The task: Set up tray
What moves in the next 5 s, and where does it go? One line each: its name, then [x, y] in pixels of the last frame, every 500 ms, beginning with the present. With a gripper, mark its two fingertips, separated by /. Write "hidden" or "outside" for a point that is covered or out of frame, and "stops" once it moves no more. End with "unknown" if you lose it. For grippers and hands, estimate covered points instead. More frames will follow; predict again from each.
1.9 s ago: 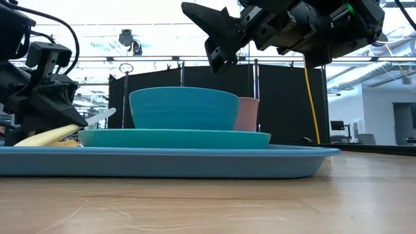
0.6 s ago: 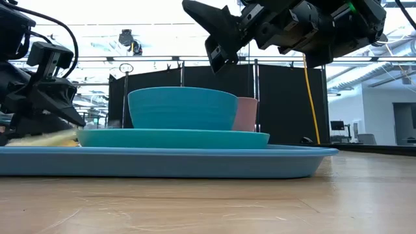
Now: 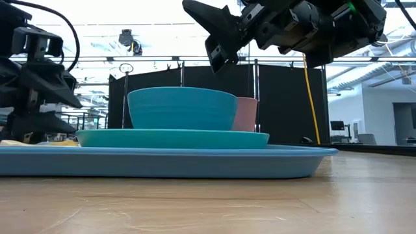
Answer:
robot's left gripper: [74, 128]/[80, 104] [64, 75]/[57, 55] [61, 56]/[51, 34] [63, 52]/[51, 31] [57, 51]/[43, 29] [64, 52]/[53, 31] [86, 36]/[76, 20] [81, 38]/[79, 36] [44, 87]/[43, 87] [21, 106]/[19, 106] [28, 114]/[15, 119]
robot's right gripper: outside/[181, 17] outside/[177, 14] [178, 3]/[174, 28] outside outside [320, 13]/[320, 13] stops

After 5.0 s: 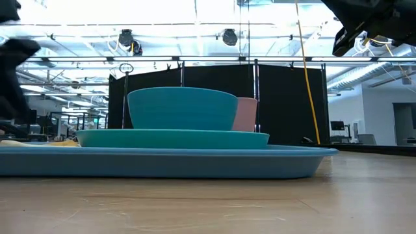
robot's left gripper: [28, 114]/[15, 119] [17, 120]/outside [22, 121]/outside [18, 143]/outside [20, 140]/outside [27, 117]/outside [26, 140]/outside [29, 136]/outside [27, 130]/outside [27, 124]/outside [28, 121]/outside

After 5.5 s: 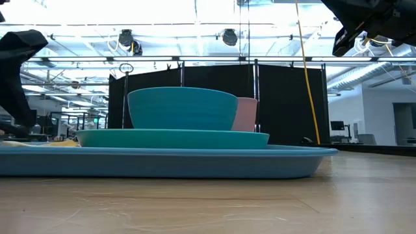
robot's left gripper: [32, 126]/outside [33, 134]/outside [37, 134]/[3, 153] [30, 147]/[10, 159] [24, 152]/[19, 154] [14, 159]/[13, 160] [13, 154]/[8, 156] [40, 103]/[36, 104] [63, 118]/[60, 116] [65, 130]/[64, 130] [63, 142]/[63, 143]

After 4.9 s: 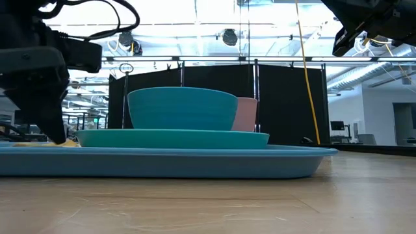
cream-handled knife: [43, 148] [43, 148] [43, 148] [43, 148] [43, 148] [43, 147] [43, 144] [48, 138] [40, 135] [38, 146] [41, 144]
teal plate: [172, 140] [173, 140] [174, 140] [176, 140] [179, 140] [182, 140] [185, 140] [190, 140] stops
blue bowl: [182, 113] [183, 113] [184, 113] [185, 112] [189, 112] [192, 111] [195, 111] [200, 111] stops
robot's left gripper: [64, 142]/[63, 143] [56, 153]/[55, 155] [53, 156]/[51, 157] [47, 157]/[45, 158] [46, 157]/[46, 158] [49, 155]/[50, 156] [53, 146]/[57, 145] [49, 144]/[55, 142] [31, 141]/[41, 136] [17, 154]/[29, 149] [23, 158]/[39, 152]

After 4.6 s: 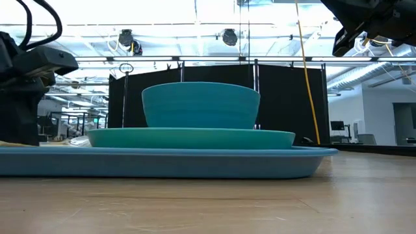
cream-handled knife: [38, 149] [42, 142] [43, 141] [39, 148] [39, 148] [38, 146] [38, 146] [38, 146] [38, 146] [40, 148] [36, 148]
robot's left gripper: [17, 158]/[29, 154] [33, 154]/[48, 147] [38, 152]/[51, 145] [33, 154]/[48, 147] [32, 154]/[48, 147] [36, 151]/[51, 142] [51, 128]/[63, 122] [56, 144]/[67, 140] [65, 138]/[75, 135] [58, 160]/[69, 159] [54, 160]/[60, 159]

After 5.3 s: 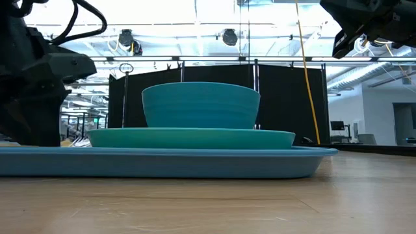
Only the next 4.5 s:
cream-handled knife: [34, 148] [36, 136] [31, 136] [33, 144] [34, 151] stops
robot's left gripper: [49, 156]/[56, 155] [41, 141]/[49, 139] [34, 141]/[43, 139] [47, 142]/[56, 139] [40, 160]/[50, 158] [35, 161]/[64, 153] [43, 142]/[71, 132] [46, 113]/[67, 100] [56, 38]/[49, 1] outside

